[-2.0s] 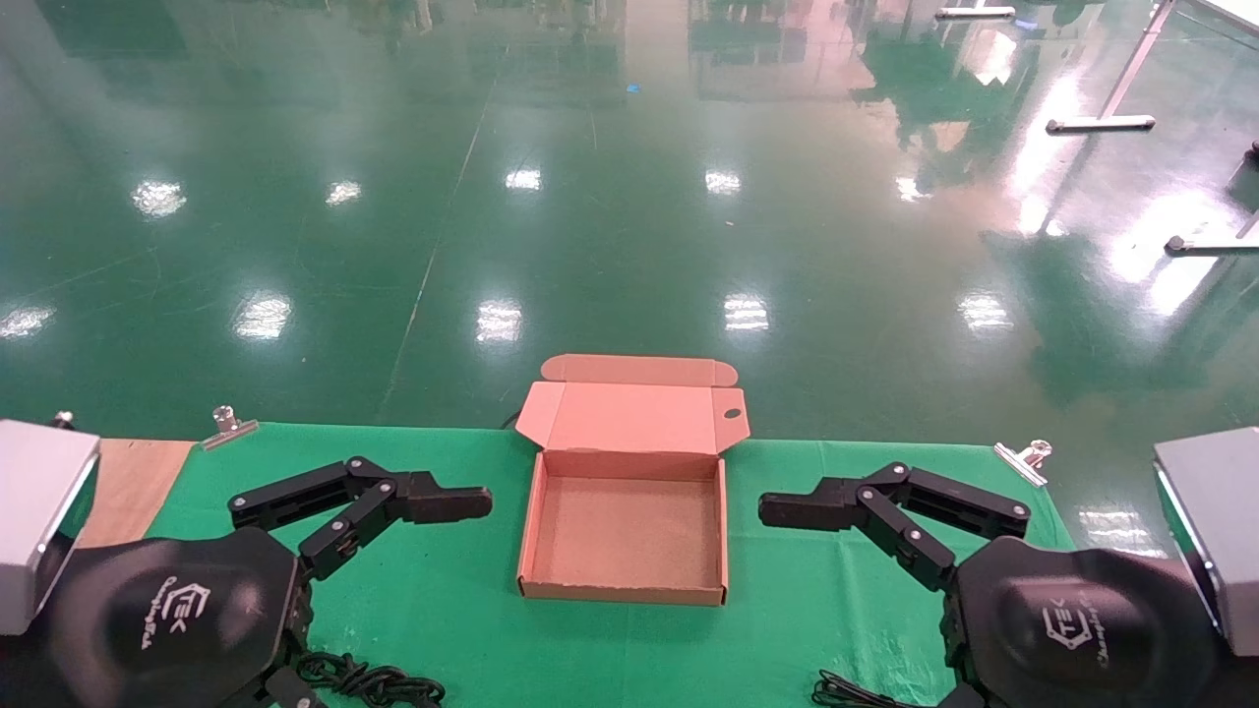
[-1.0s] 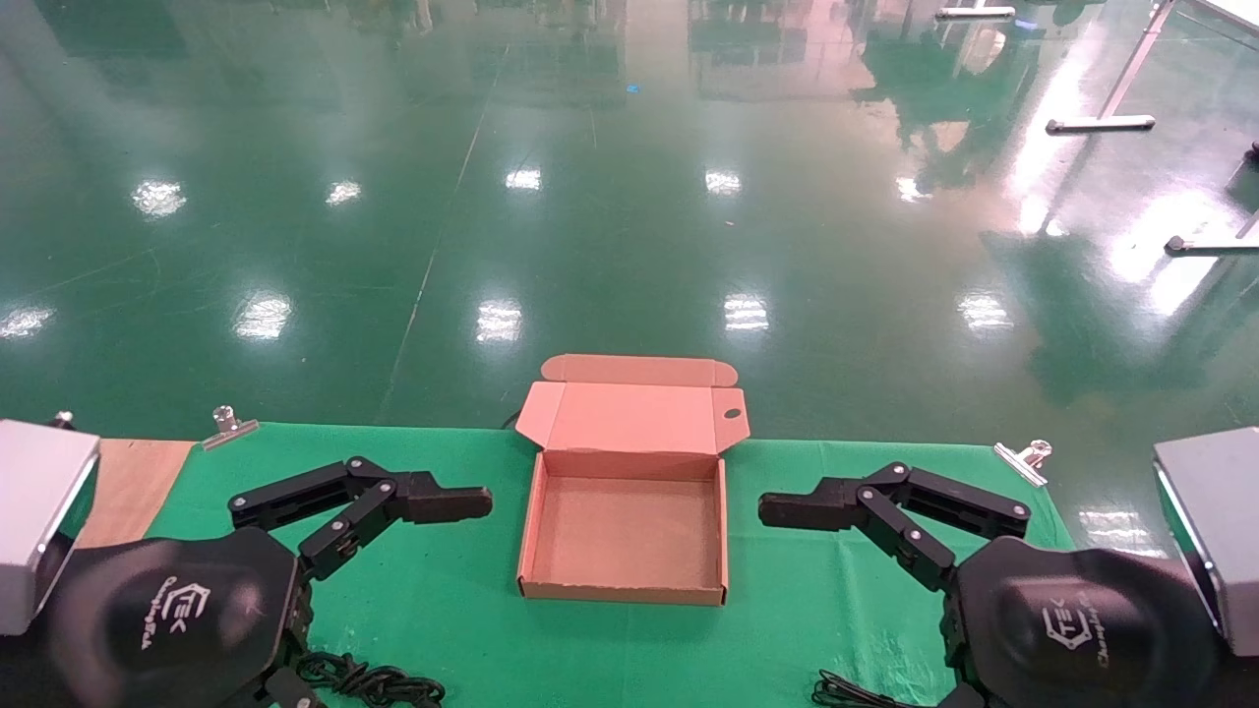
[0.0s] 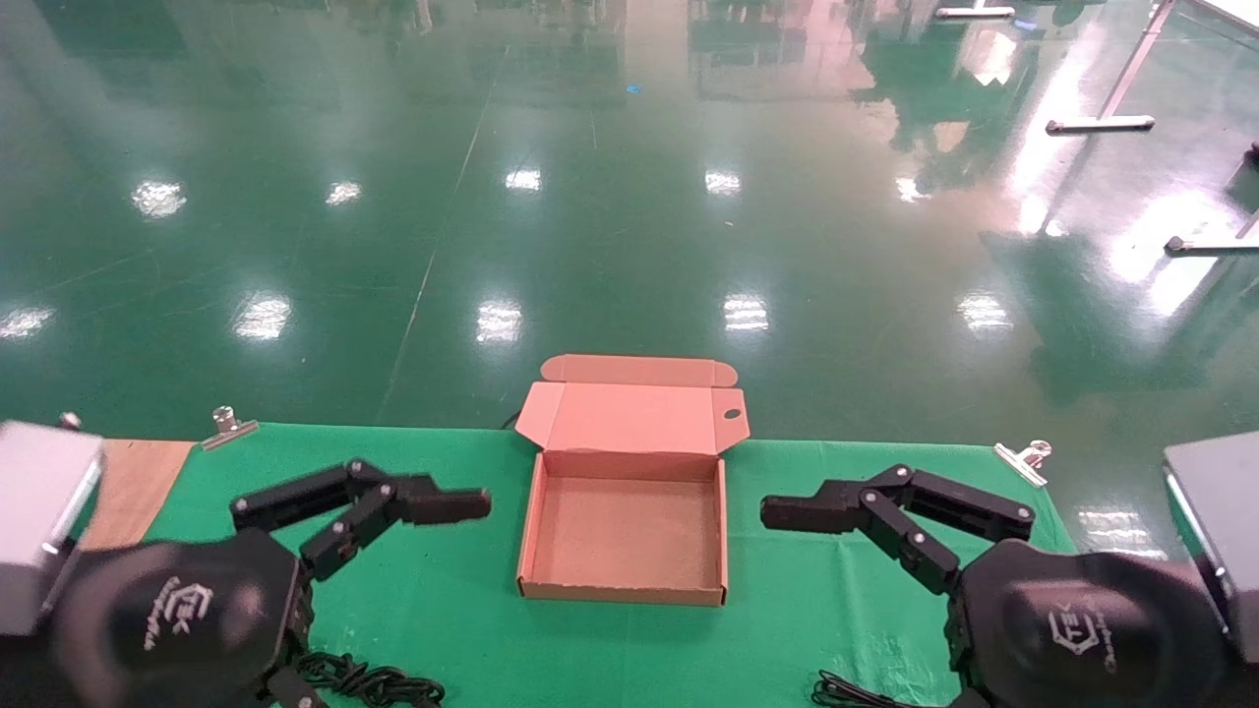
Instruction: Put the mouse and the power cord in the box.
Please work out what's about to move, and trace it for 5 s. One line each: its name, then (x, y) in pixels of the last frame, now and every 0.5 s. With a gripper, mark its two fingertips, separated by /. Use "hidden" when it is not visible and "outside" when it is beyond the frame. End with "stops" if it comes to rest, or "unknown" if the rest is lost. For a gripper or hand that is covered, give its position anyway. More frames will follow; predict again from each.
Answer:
black bundled power cord: (366, 682) (366, 682) (366, 682) (366, 682) (366, 682) (370, 682) (378, 671) (399, 613) (421, 554) (530, 431) (598, 397)
black wired mouse: (869, 698) (869, 698) (869, 698) (869, 698) (869, 698) (869, 698) (876, 691) (908, 658) (940, 624) (797, 498) (744, 451)
robot's left gripper: outside/(472, 543) outside/(469, 628) outside/(394, 643) outside/(380, 628) outside/(377, 637) outside/(382, 631) outside/(379, 652) (369, 691)/(377, 665) (411, 588)/(417, 571) (513, 447)/(518, 430) (595, 411)/(598, 394)
robot's right gripper: outside/(774, 590) outside/(847, 664) outside/(925, 680) outside/(890, 670) outside/(859, 671) outside/(858, 673) outside/(860, 697) outside/(868, 706) (869, 602)/(867, 594) (794, 461)/(792, 454) (738, 405)/(736, 398)

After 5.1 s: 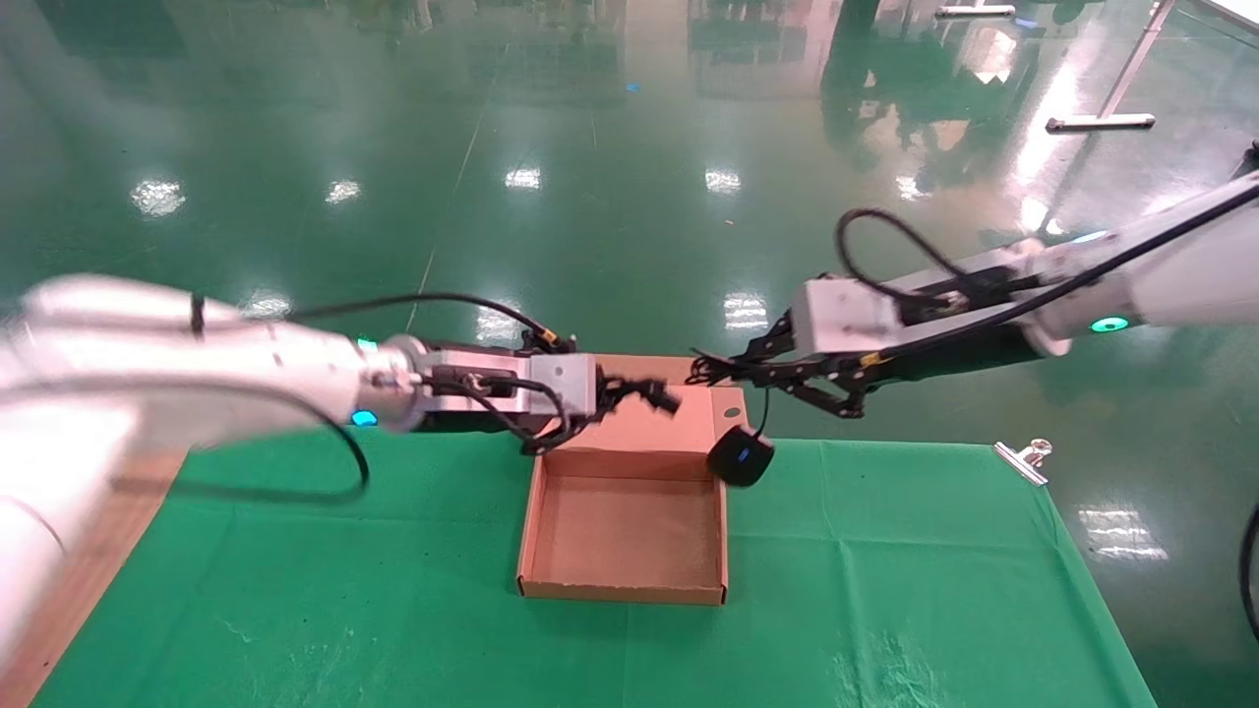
black bundled power cord: (608, 395) (633, 446) (645, 478) (647, 478) (692, 519) (679, 541) stops
black wired mouse: (740, 446) (773, 476) (807, 458) (787, 484) (793, 511) (665, 468) (638, 503) (612, 539) (606, 541) (601, 543) (596, 545)
robot's left gripper: (608, 409)/(609, 392) (632, 453)/(631, 438) (644, 482)/(643, 468) (650, 488)/(648, 471) (612, 471)/(602, 438) (509, 436)/(479, 379) (396, 444)/(348, 371) (391, 447)/(340, 375) (391, 447)/(340, 375) (404, 443)/(353, 368) (430, 448)/(386, 360)
robot's right gripper: (743, 399)/(742, 392) (769, 398)/(768, 390) (782, 413)/(781, 406) (787, 426)/(786, 419) (762, 434)/(760, 426) (671, 434)/(670, 428) (594, 469)/(593, 463) (598, 484)/(598, 478) (603, 492)/(602, 481) (601, 519)/(600, 483) (595, 564)/(610, 493)

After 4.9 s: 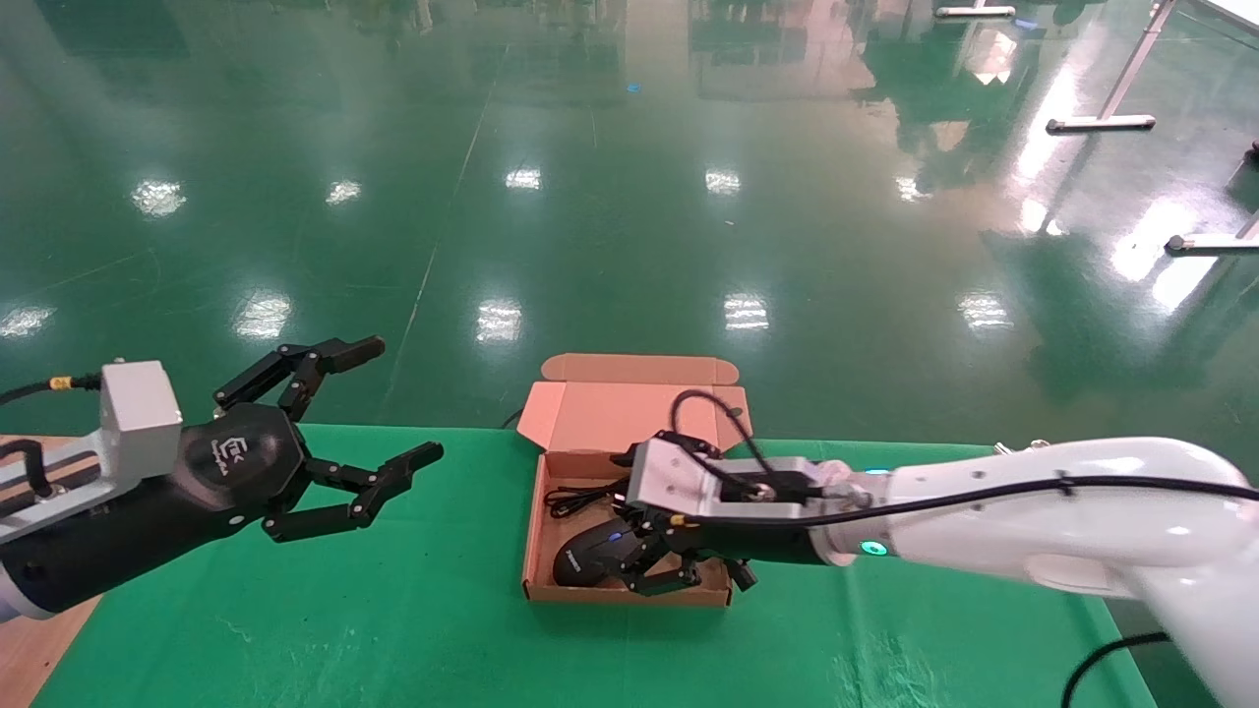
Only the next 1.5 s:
robot's left gripper: (425, 445)/(379, 360) (446, 477)/(411, 373) (460, 564)/(444, 429) (466, 685)/(468, 511)
robot's right gripper: (594, 558)/(606, 493) (611, 580)/(637, 490) (669, 615)/(693, 497) outside/(760, 547)

